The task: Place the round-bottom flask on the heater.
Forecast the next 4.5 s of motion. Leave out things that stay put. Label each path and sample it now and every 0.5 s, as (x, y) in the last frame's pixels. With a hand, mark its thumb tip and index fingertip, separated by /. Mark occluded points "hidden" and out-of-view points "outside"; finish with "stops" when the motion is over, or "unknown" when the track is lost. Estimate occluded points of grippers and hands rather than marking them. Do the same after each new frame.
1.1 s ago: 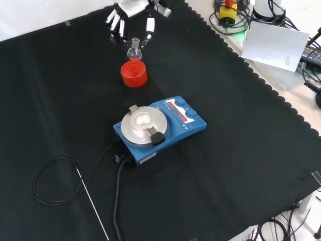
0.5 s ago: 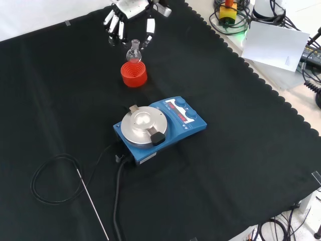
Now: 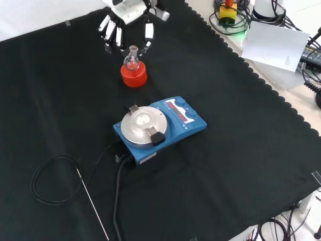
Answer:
round-bottom glass flask: (132, 59) (132, 76) (138, 92) (143, 100) (145, 105) (143, 109) (144, 111) (144, 113) (142, 115) (142, 116)
white five-fingered robot hand: (140, 55)/(124, 53) (141, 71)/(125, 71) (147, 86)/(130, 87) (151, 94)/(134, 97) (153, 98)/(135, 103) (152, 102)/(134, 106) (153, 104)/(135, 108) (153, 105)/(136, 110) (152, 107)/(134, 111) (153, 106)/(127, 112)

